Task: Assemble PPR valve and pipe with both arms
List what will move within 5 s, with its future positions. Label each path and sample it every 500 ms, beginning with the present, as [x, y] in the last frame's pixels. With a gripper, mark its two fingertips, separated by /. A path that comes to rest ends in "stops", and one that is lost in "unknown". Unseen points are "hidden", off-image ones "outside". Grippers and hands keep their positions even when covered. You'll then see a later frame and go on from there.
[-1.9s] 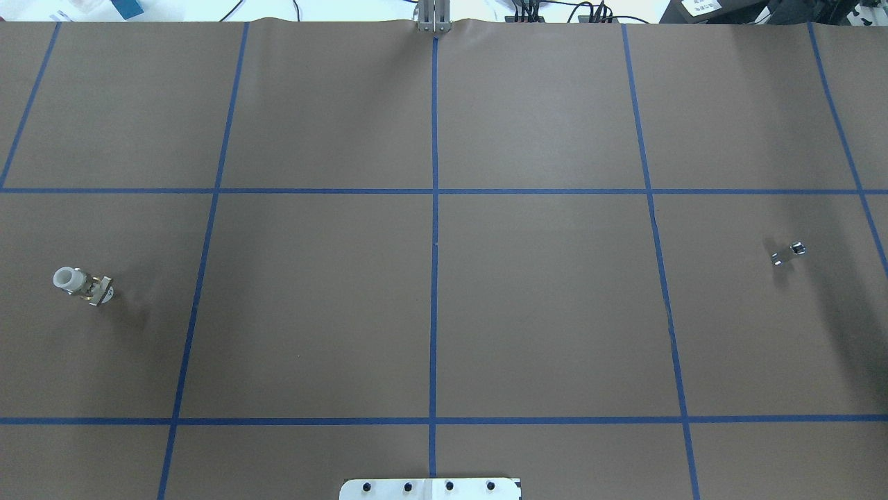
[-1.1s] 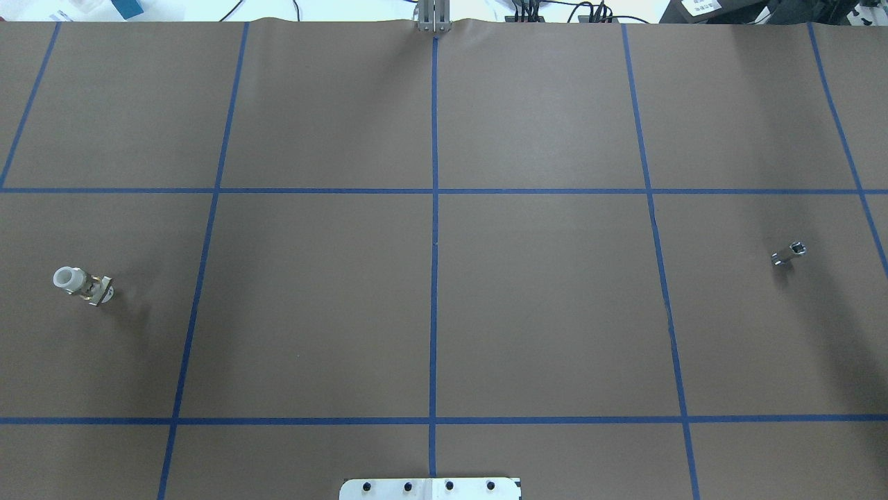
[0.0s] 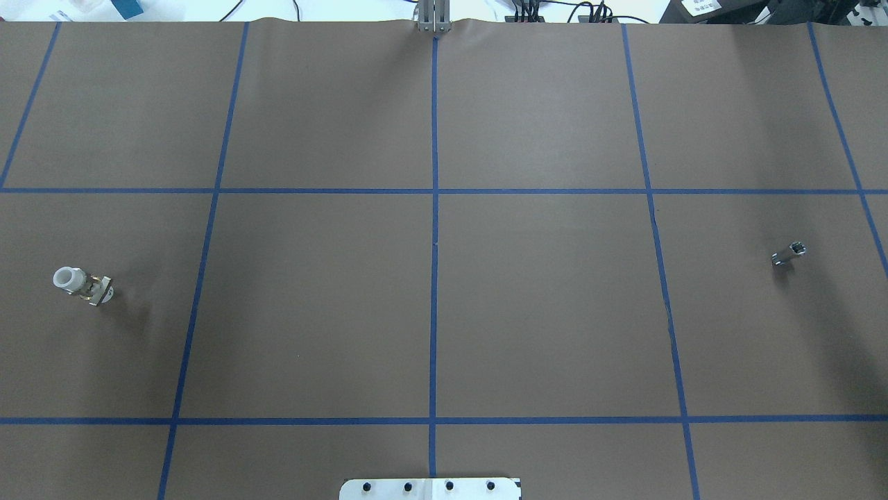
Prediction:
white PPR valve with metal body: [85, 286] [85, 286] [85, 286] [85, 286] [90, 283] [115, 268] [175, 250] [316, 228] [444, 207] [449, 207] [443, 211]
robot's left gripper: outside outside [22, 242]/[75, 246] [40, 278]/[92, 282] [48, 283]/[90, 287] [66, 282]/[87, 283] [143, 234]/[165, 234] [316, 227]/[339, 225] [429, 205]/[450, 202] [434, 205]/[455, 203] [427, 208]/[448, 206]

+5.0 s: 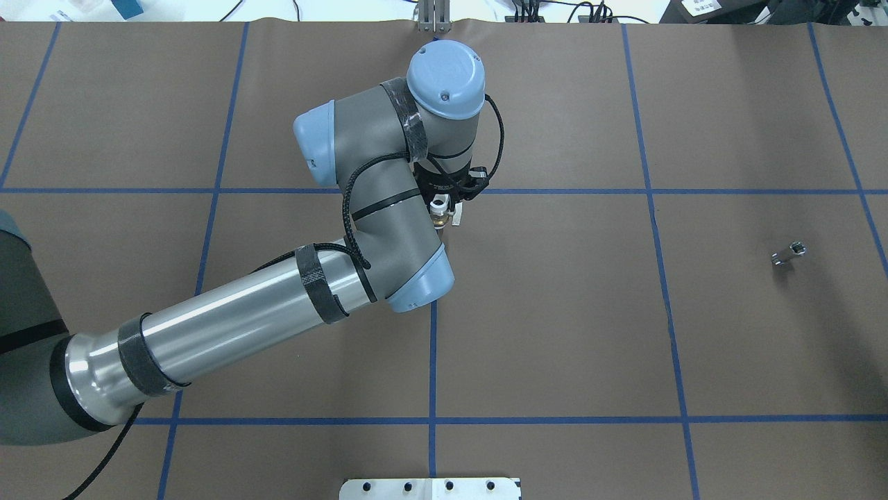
robot's left gripper: [428, 208]/[448, 206] [423, 211]/[443, 209] [424, 211]/[444, 209] [424, 212]/[445, 209] [413, 211]/[458, 206] [394, 210]/[443, 204] [302, 223]/[351, 219] [274, 220]/[324, 218] stops
robot's right gripper: outside outside outside outside outside [864, 200]/outside [776, 215]/[830, 213] [761, 218]/[810, 217] [779, 238]/[828, 238] [771, 250]/[818, 249] [777, 258]/[807, 257]

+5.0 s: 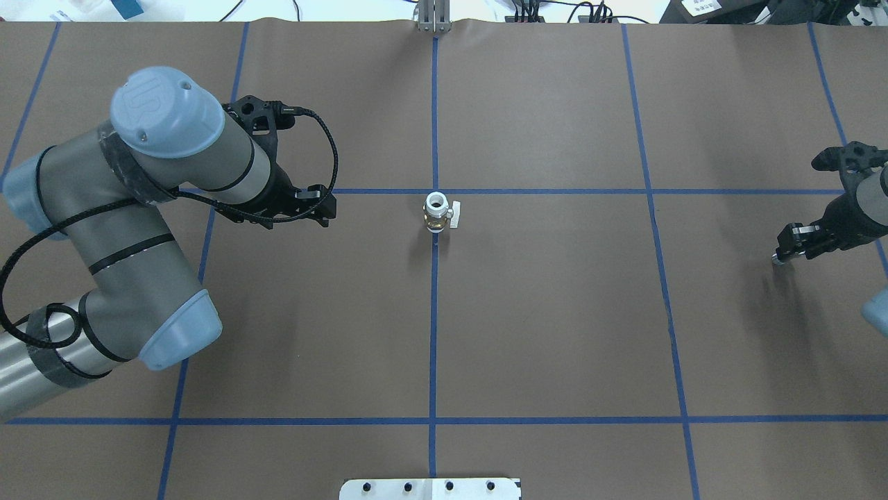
short chrome pipe fitting: [788, 254] [780, 249] [734, 210] [612, 167] [496, 181] [470, 187] [451, 192] [440, 194] stops
robot's left gripper: [274, 222]/[324, 221] [274, 221]/[324, 220] [241, 220]/[292, 220] [137, 205]/[187, 211] [96, 196]/[152, 205] [85, 193]/[141, 202] stops
robot's right gripper: [777, 258]/[807, 257] [783, 259]/[797, 258] [736, 219]/[751, 219] [609, 172]/[624, 176] [488, 183]/[503, 189] [442, 191]/[458, 198] [436, 195]/[451, 201] [432, 198]/[447, 204] stops

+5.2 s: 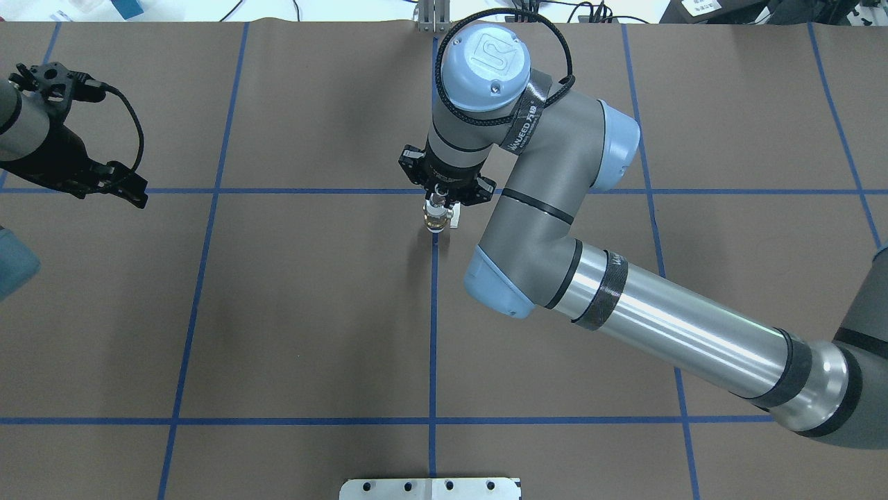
robot's right gripper: [431, 198]/[446, 205] [430, 198]/[445, 205] [430, 199]/[445, 205] [429, 198]/[443, 205] [429, 199]/[443, 205] [430, 200]/[444, 206] [426, 199]/[447, 208] [415, 194]/[446, 207] [413, 192]/[445, 205] [406, 186]/[457, 207] [469, 188]/[524, 207]

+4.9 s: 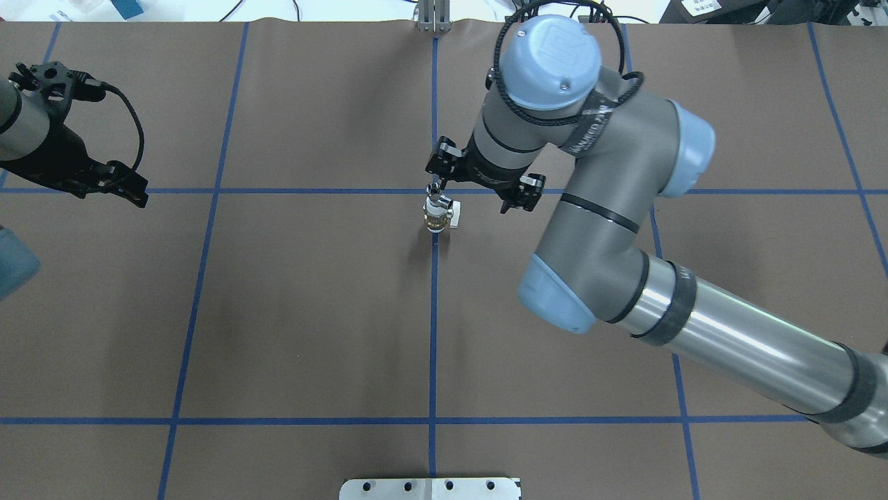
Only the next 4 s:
robot's left gripper: [87, 193]/[143, 202] [82, 189]/[138, 198] [19, 189]/[72, 202] outside outside outside stops
robot's right gripper: [446, 188]/[501, 209] [580, 183]/[637, 193] [764, 185]/[820, 187] [874, 182]/outside outside outside [887, 175]/outside [880, 179]/outside outside

